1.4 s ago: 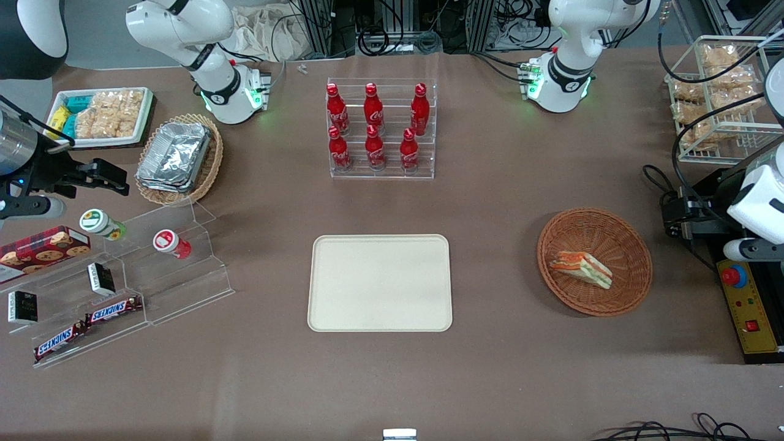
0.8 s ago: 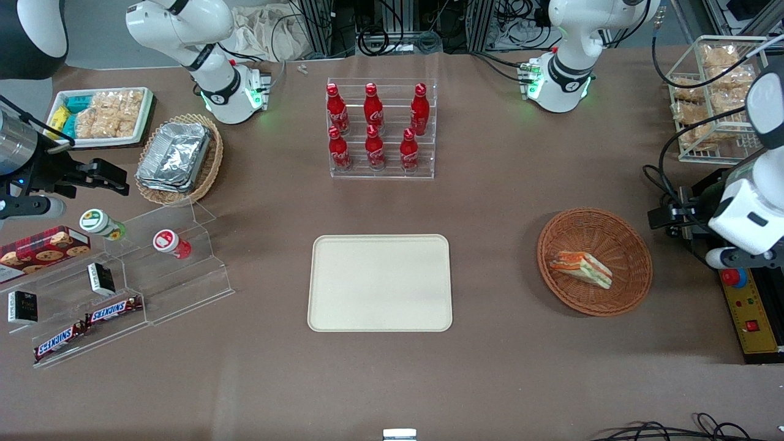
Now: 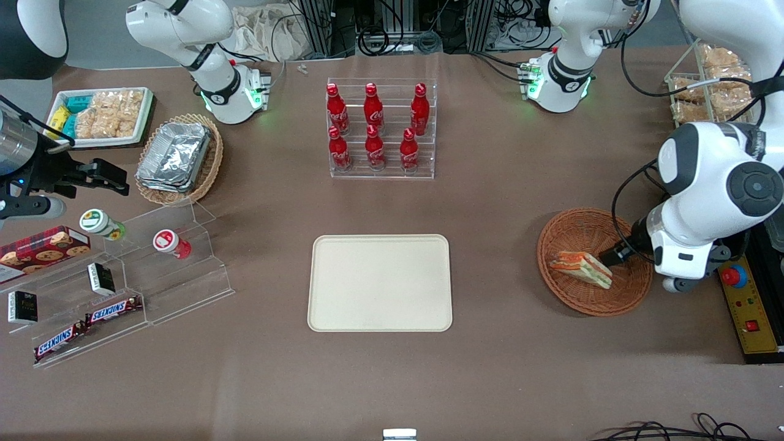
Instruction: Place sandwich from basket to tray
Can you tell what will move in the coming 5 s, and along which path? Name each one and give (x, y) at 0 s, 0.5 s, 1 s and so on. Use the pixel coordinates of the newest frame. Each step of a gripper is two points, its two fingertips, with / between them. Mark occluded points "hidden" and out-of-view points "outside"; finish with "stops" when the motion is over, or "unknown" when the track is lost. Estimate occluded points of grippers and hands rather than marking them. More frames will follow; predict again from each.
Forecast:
wrapped triangular sandwich: (582, 268) (582, 268) (582, 268) (582, 268) (583, 268) (597, 246) (593, 232) (542, 247) (490, 263) (456, 273) (442, 277)
gripper: (607, 264)/(637, 242) (605, 278)/(615, 244) (595, 283)/(600, 250) (584, 283)/(591, 251) (586, 276)/(589, 260) (597, 256)/(600, 246) (616, 228)/(619, 221) (577, 225)/(583, 221) (492, 248)/(498, 246) (443, 270)/(449, 270) (429, 275)/(435, 276)

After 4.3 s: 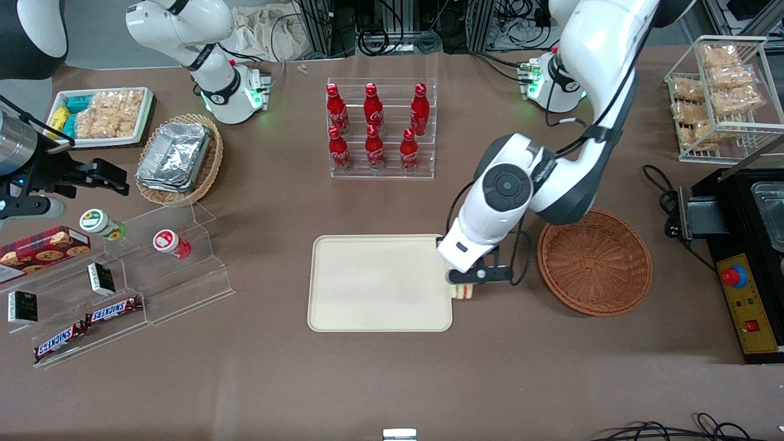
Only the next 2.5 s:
wrapped triangular sandwich: (463, 271) (449, 275) (435, 280) (426, 282) stops
gripper: (455, 259)/(462, 259) (435, 277)/(440, 277) (424, 275)/(433, 276) (414, 272)/(444, 275) (434, 262)/(470, 264) (541, 219)/(586, 223)

